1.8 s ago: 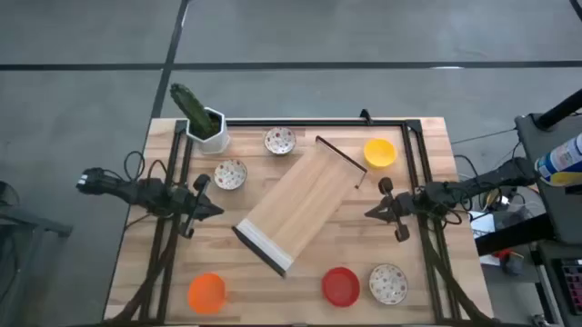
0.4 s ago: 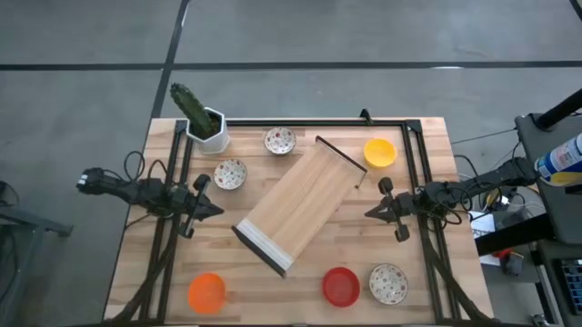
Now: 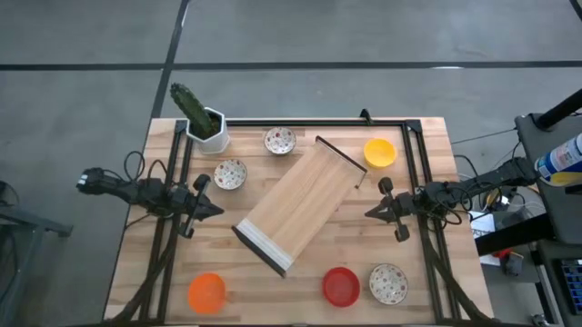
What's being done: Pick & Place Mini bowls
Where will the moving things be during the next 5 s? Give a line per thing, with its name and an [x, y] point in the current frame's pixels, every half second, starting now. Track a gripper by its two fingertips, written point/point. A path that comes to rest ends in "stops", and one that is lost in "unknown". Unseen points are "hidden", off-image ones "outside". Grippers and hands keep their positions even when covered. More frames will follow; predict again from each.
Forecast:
robot's left gripper: [225, 215]/[225, 215] [225, 215]/[225, 215] [225, 214]/[225, 214] [225, 213]/[225, 213] [218, 207]/[218, 207] [214, 203]/[214, 203] stops
robot's right gripper: [364, 215]/[364, 215] [364, 213]/[364, 213] [368, 210]/[368, 210] [389, 239]/[389, 239] [384, 246]/[384, 243] [389, 271]/[389, 265] [387, 271]/[388, 266] [386, 271]/[387, 266] [389, 274]/[389, 270] [387, 271]/[388, 267] [388, 277]/[389, 273]

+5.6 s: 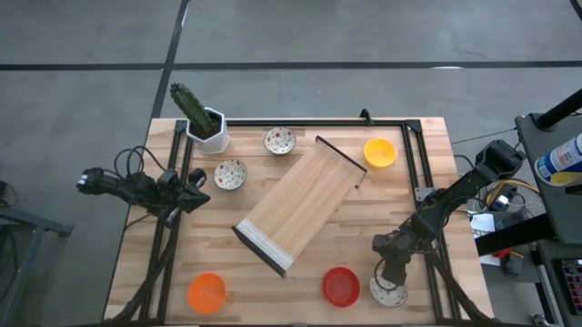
floral patterned mini bowl: [388, 287] [376, 282] [361, 254] [347, 220] [336, 201] [324, 182] [321, 177] stops
robot's left gripper: [214, 202]/[214, 202] [215, 198]/[215, 198] [197, 187]/[197, 187] [191, 181]/[191, 181] [191, 181]/[191, 181] [191, 181]/[191, 181] [195, 176]/[195, 176] [216, 177]/[210, 178] [215, 177]/[217, 183] [225, 186]/[228, 195] [228, 183]/[232, 192]
robot's right gripper: [390, 274]/[391, 273] [386, 276]/[386, 276] [375, 242]/[375, 242] [355, 199]/[355, 199] [341, 171]/[341, 171] [333, 169]/[333, 169] [331, 168]/[334, 166] [331, 153]/[335, 149] [335, 132]/[340, 127] [333, 137]/[337, 132] [329, 140]/[332, 135]

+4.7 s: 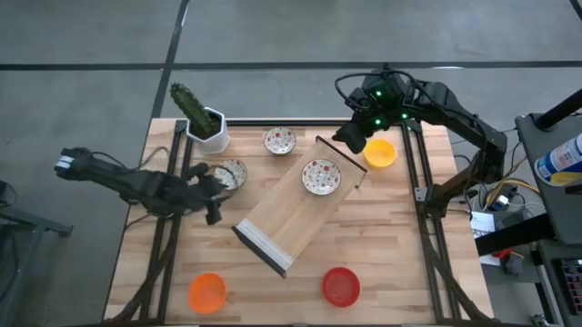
floral mini bowl with green exterior: [230, 174] [230, 174] [230, 174] [229, 174] [228, 170] [229, 162] [231, 155] [232, 147] [236, 138] [239, 129] [239, 128]
robot's left gripper: [228, 187]/[230, 196] [229, 183]/[232, 192] [231, 182]/[234, 191] [231, 187]/[232, 192] [233, 187]/[233, 187] [238, 180]/[239, 180] [235, 165]/[235, 165] [214, 157]/[214, 158] [202, 144]/[202, 144] [218, 142]/[218, 142] [213, 140]/[213, 140]
robot's right gripper: [331, 139]/[335, 135] [329, 141]/[332, 136] [327, 141]/[330, 136] [327, 140]/[330, 136] [327, 141]/[330, 137] [327, 142]/[330, 137] [319, 148]/[320, 143] [299, 151]/[292, 146] [293, 147]/[279, 144] [289, 136]/[269, 134] [289, 137]/[266, 134]

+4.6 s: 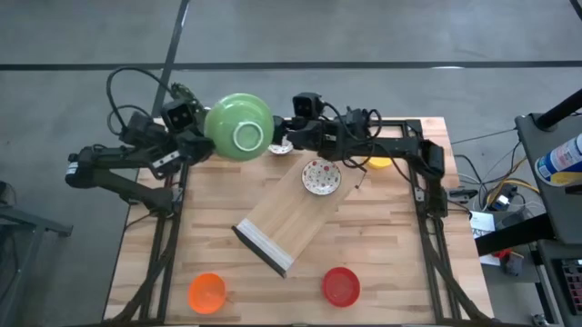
floral mini bowl with green exterior: [239, 127] [239, 128] [241, 130] [244, 133] [249, 133] [258, 132] [274, 132] [302, 132] [322, 146] [321, 164] [323, 170]
robot's left gripper: [214, 140]/[213, 140] [213, 140]/[213, 141] [214, 142]/[213, 142] [219, 145]/[219, 146] [223, 137]/[208, 143] [227, 151]/[212, 159] [222, 152]/[210, 158] [219, 149]/[207, 154] stops
robot's right gripper: [287, 135]/[267, 133] [290, 137]/[267, 133] [276, 136]/[271, 135] [275, 139]/[275, 139] [277, 139]/[277, 139] [312, 128]/[312, 128] [287, 147]/[287, 147] [314, 139]/[314, 139] [327, 162]/[327, 162] [319, 183]/[319, 183] [327, 189]/[327, 188]

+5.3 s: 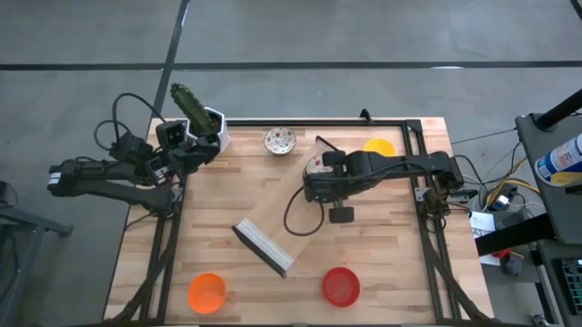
robot's left gripper: [219, 148]/[207, 154] [219, 148]/[207, 154] [219, 148]/[208, 154] [220, 148]/[209, 154] [235, 149]/[227, 154] [250, 143]/[251, 142] [262, 148]/[266, 146] [263, 141]/[270, 140] [262, 140]/[270, 140] [258, 144]/[265, 144] [262, 142]/[270, 142]
robot's right gripper: [329, 190]/[329, 189] [329, 189]/[329, 189] [329, 191]/[329, 190] [329, 195]/[329, 189] [319, 191]/[319, 183] [308, 183]/[309, 175] [307, 185]/[308, 178] stops

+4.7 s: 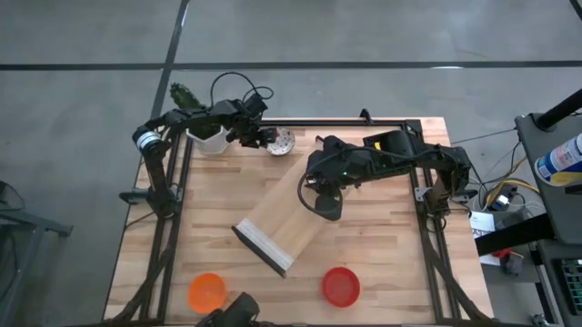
red-patterned white mini bowl: [279, 141] [280, 140] [280, 140] [281, 139] [281, 134] [287, 128] [301, 141] [313, 155] [310, 163] [303, 169] [303, 173]
robot's left gripper: [258, 146]/[266, 146] [262, 144]/[269, 143] [266, 142]/[267, 141] [269, 138]/[269, 138] [268, 131]/[268, 131] [272, 124]/[272, 124] [289, 137]/[289, 137] [305, 152]/[305, 152] [296, 158]/[296, 158] [291, 162]/[291, 162] [293, 165]/[293, 165]
robot's right gripper: [306, 187]/[307, 181] [306, 186]/[307, 181] [306, 185]/[307, 181] [306, 185]/[307, 181] [306, 185]/[307, 181] [315, 174]/[316, 170] [337, 150]/[339, 145] [338, 164]/[339, 159] [332, 195]/[329, 184] [325, 194]/[321, 181] [322, 191]/[317, 180]

